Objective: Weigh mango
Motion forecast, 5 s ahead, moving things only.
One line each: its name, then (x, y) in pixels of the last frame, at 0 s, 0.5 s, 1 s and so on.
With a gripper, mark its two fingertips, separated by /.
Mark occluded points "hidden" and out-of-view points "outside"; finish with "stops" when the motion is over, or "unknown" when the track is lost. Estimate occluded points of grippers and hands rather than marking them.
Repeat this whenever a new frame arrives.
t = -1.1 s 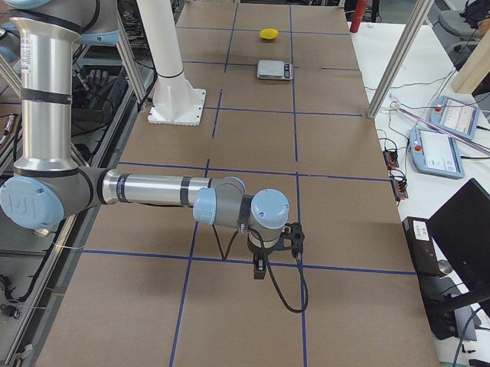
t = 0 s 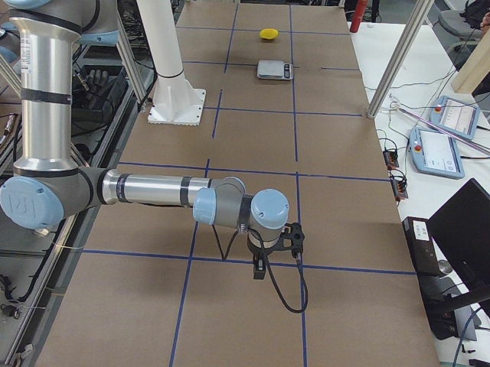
yellow mango: (269, 34) (269, 34) (269, 34) (268, 32) (268, 31) (268, 29) (274, 36) (276, 46) (274, 59) stops
right gripper: outside outside (269, 28)/(269, 25) (269, 30)/(269, 26) (268, 32)/(269, 28) (267, 34)/(268, 30) (274, 41)/(274, 37) (277, 51)/(277, 47) (275, 64)/(275, 59) (276, 64)/(276, 60) (285, 42)/(285, 38)

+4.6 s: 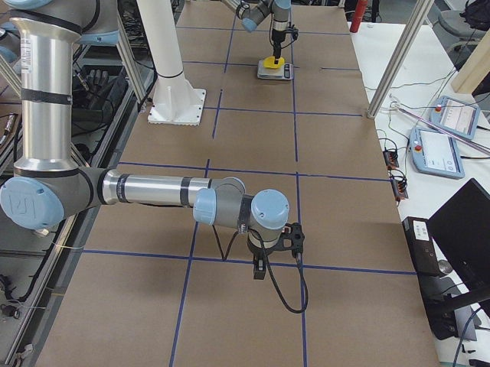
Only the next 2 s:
right gripper: (276, 64)/(276, 60) (288, 34)/(288, 30) outside outside outside

